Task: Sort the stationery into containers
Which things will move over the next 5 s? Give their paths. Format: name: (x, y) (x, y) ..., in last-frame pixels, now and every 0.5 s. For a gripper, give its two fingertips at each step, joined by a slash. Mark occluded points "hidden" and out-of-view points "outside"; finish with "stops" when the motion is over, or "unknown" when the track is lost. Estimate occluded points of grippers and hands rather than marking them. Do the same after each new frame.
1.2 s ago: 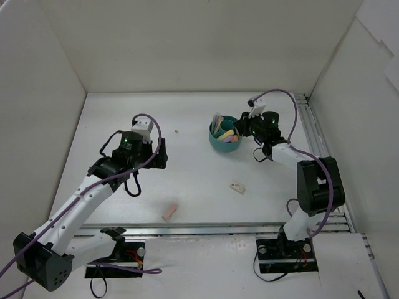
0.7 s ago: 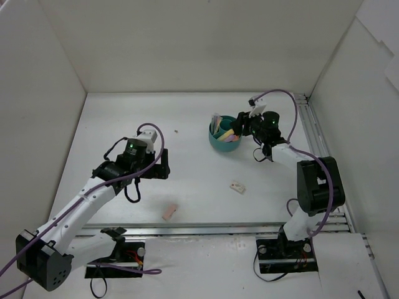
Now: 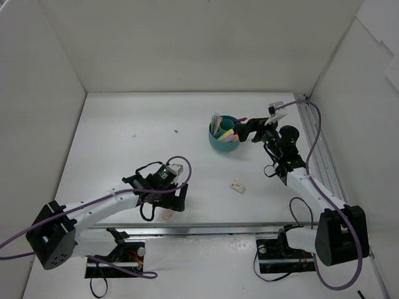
pink eraser: (170, 212) (172, 213) hidden hidden hidden hidden hidden hidden (226, 126) stops
robot's left gripper: (166, 204)/(183, 208) (173, 213)/(176, 214) (190, 141)/(193, 142) (229, 107)/(232, 109) (236, 112)/(239, 114) (228, 117)/(231, 118) (225, 120)/(231, 124) (215, 103)/(232, 115) (163, 125)/(185, 132) (138, 137)/(163, 139) (134, 142)/(158, 144)
robot's right gripper: (236, 124)/(254, 119) (240, 128)/(259, 124) (245, 135)/(265, 132) (256, 137)/(277, 138) (259, 145)/(280, 147) (259, 147)/(281, 149) (257, 149)/(278, 150) (237, 173)/(256, 171) (227, 188)/(245, 185) (233, 189)/(237, 188) (223, 163)/(227, 161)

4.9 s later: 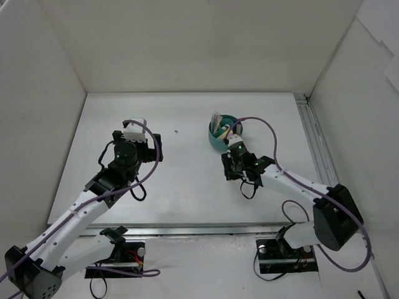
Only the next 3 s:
robot's left gripper: (135, 140)/(160, 142) (127, 150)/(151, 149) (123, 152)/(147, 150) (121, 153)/(145, 151) (116, 156)/(141, 152) (109, 158)/(131, 150) (104, 157)/(126, 147)
robot's right gripper: (226, 175)/(230, 173) (221, 117)/(225, 115) (222, 121)/(226, 119) (221, 120)/(227, 118) (218, 123)/(236, 116) (263, 121)/(286, 129) (278, 144)/(300, 154)

